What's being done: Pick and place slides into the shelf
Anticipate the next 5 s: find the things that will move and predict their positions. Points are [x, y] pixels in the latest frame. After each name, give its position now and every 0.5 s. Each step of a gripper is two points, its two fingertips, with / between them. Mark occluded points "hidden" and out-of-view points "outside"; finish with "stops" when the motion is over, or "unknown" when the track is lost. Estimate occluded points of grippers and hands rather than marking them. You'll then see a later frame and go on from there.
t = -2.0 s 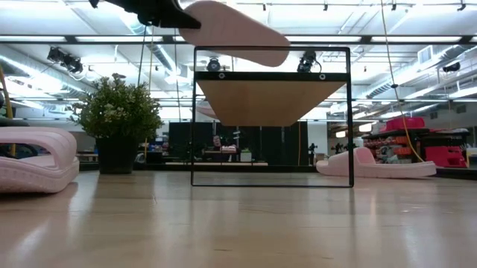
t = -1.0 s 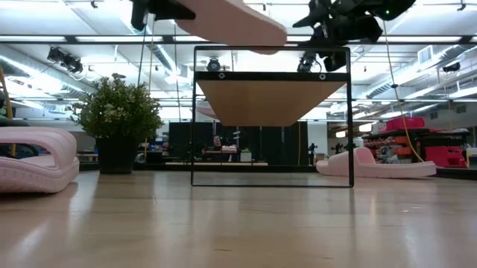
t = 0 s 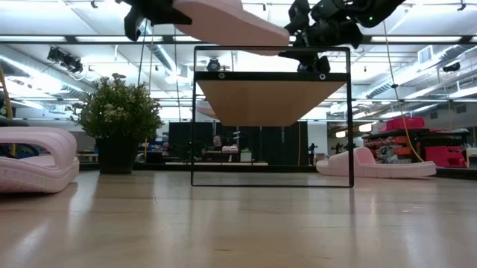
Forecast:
pink slide sandal: [231, 24] [229, 38] [228, 52] [232, 64] [234, 75] [235, 85] [235, 88] [236, 88] [236, 92] [237, 95] [238, 99]
robot's left gripper: [193, 17]/[192, 20] [196, 37]/[195, 40] [191, 45]/[189, 47] [203, 53]/[201, 56] [210, 65]/[208, 67] [211, 78]/[209, 81] [212, 79]/[210, 81] [212, 78]/[210, 80] [208, 85]/[205, 88] [208, 85]/[202, 91] [206, 103]/[199, 110]
robot's right gripper: [273, 35]/[279, 53] [271, 40]/[276, 57] [277, 49]/[282, 65] [277, 51]/[282, 67] [273, 49]/[278, 66] [272, 50]/[278, 66] [271, 49]/[277, 65] [271, 48]/[277, 65] [268, 46]/[274, 63] stops

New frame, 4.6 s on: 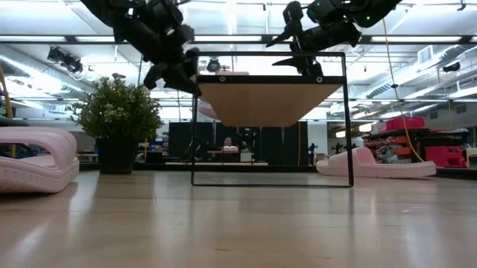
robot's left gripper: [208, 88]/[202, 94] [206, 103]/[199, 111] [204, 102]/[199, 111] [199, 105]/[191, 116] [189, 97]/[183, 109] [186, 62]/[181, 70] [186, 44]/[182, 42] [163, 48]/[163, 33] [135, 44]/[135, 19] [69, 62]/[54, 38] [51, 114]/[33, 98]
robot's right gripper: [267, 46]/[272, 63] [267, 46]/[272, 63] [267, 45]/[272, 63] [267, 45]/[272, 62] [267, 44]/[272, 62] [275, 37]/[281, 55] [304, 27]/[313, 45] [330, 20]/[342, 38] outside/[370, 21] outside/[406, 16] outside/[409, 28]

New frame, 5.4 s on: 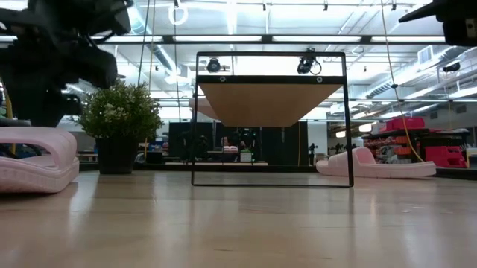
pink slide sandal: [31, 161] [31, 161] [37, 139] [44, 118] [88, 37] [146, 7] [176, 2] [227, 23] [252, 45] [272, 61] [277, 58]
robot's left gripper: [44, 139]/[26, 119] [23, 153]/[4, 126] [20, 135]/[12, 109] [39, 103]/[38, 101] [74, 3]/[74, 0] outside outside outside [263, 25]/[263, 23] [282, 42]/[282, 41] [288, 35]/[288, 34]
robot's right gripper: outside/[403, 21] outside/[400, 21] outside/[400, 21] outside/[400, 21] outside/[400, 20] outside/[401, 13] outside outside stops

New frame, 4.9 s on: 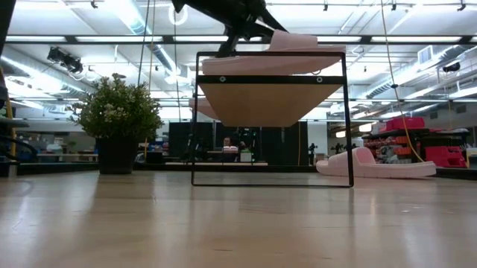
pink slide sandal: [277, 58] [277, 58] [277, 56] [276, 57] [280, 60] [283, 64] [287, 62] [287, 62] [285, 64] [286, 65] [286, 68]
robot's left gripper: [287, 36]/[287, 35] [288, 36]/[288, 35] [289, 34]/[289, 33] [288, 36]/[289, 34] [295, 38]/[296, 37] [301, 44]/[302, 43] [304, 40]/[305, 38] [304, 41]/[304, 40] [302, 44]/[303, 43] [302, 44]/[303, 42] [300, 47]/[307, 36]

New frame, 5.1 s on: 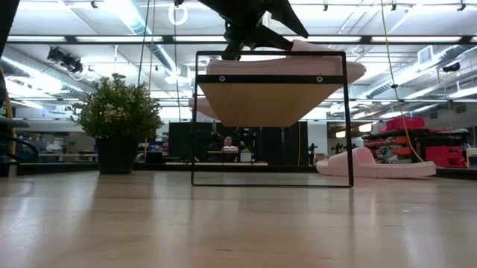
robot's left gripper: [300, 49]/[307, 35] [292, 60]/[306, 38] [281, 68]/[300, 43] [261, 45]/[278, 21] [229, 28]/[243, 4] [202, 14]/outside [182, 16]/outside [176, 18]/outside [172, 14]/outside [171, 24]/[166, 6] [170, 30]/[166, 13]
robot's right gripper: outside outside outside outside outside outside [340, 27]/[352, 39] [323, 67]/[334, 76] [322, 113]/[336, 118] [328, 129]/[342, 132] [334, 141]/[347, 144]

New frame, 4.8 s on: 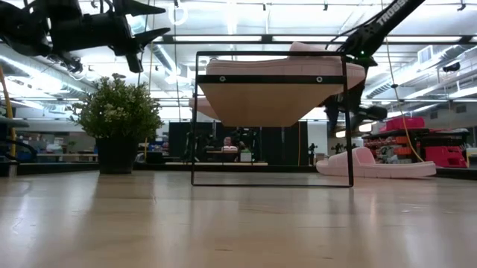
robot's right gripper: [331, 136]/[345, 139] [334, 148]/[348, 151] [341, 152]/[355, 154] [362, 153]/[376, 152] [378, 152]/[391, 148] [376, 157]/[391, 155] [367, 140]/[381, 140] [376, 139]/[390, 141] [352, 137]/[368, 143] [351, 137]/[368, 144] [399, 149]/[418, 151]

